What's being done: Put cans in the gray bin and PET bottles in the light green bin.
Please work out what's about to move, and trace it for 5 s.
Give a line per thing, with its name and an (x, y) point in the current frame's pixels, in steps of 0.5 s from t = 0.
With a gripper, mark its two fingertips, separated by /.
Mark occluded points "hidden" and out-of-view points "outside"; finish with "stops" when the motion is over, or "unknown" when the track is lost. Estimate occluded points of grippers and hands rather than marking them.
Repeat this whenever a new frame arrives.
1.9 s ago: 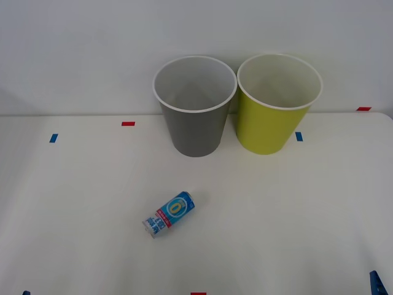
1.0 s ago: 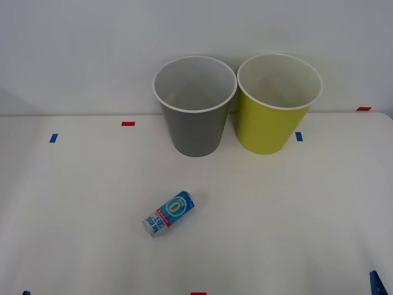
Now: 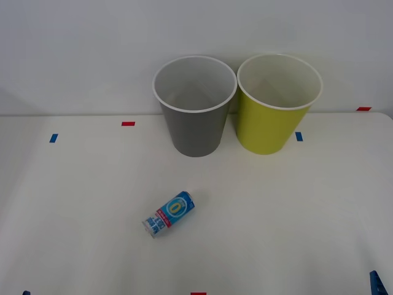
robot's left gripper: outside outside outside (47, 287)/outside (76, 275)/(29, 252) (106, 265)/(68, 236) (114, 235)/(74, 208) (128, 224)/(91, 196) (152, 225)/(119, 192) (162, 222)/(133, 188) (176, 224)/(152, 186)

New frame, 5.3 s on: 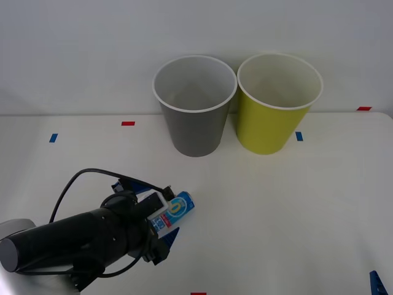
blue and white drink can: (169, 214) (169, 214) (169, 214) (169, 214) (169, 214) (169, 214) (169, 214) (169, 214) (170, 214) (170, 215) (175, 203)
robot's left gripper: (176, 228)/(153, 190) (178, 229)/(156, 191) (183, 227)/(161, 192) (188, 225)/(165, 193) (191, 221)/(167, 191) (192, 222)/(166, 194) (193, 225)/(168, 197) (192, 224)/(168, 196) (190, 220)/(174, 201) (183, 209)/(182, 209) (186, 195)/(185, 194)

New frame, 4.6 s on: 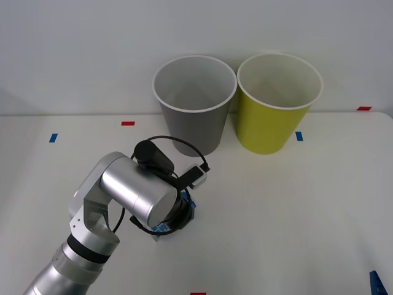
blue and white drink can: (171, 216) (176, 200) (176, 179) (171, 153) (150, 124) (126, 81) (139, 36) (163, 7) (188, 1) (198, 13) (197, 22)
robot's left gripper: (183, 209)/(183, 209) (187, 190)/(187, 189) (188, 172)/(188, 171) (185, 142)/(185, 141) (163, 110)/(162, 109) (138, 64)/(137, 64) outside outside outside outside (201, 1)/(200, 1)

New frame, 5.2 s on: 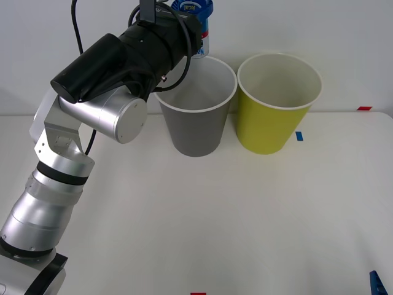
blue and white drink can: (196, 23) (196, 85) hidden hidden hidden hidden hidden hidden hidden hidden hidden
robot's left gripper: (201, 1)/(200, 1) (217, 4)/outside (223, 2)/outside (203, 21)/(157, 5) (155, 70)/(109, 54) (122, 111)/(76, 100) (96, 154)/(47, 145) (83, 192)/(34, 185) (63, 236)/(12, 231) (56, 269)/(1, 265) (50, 294)/outside

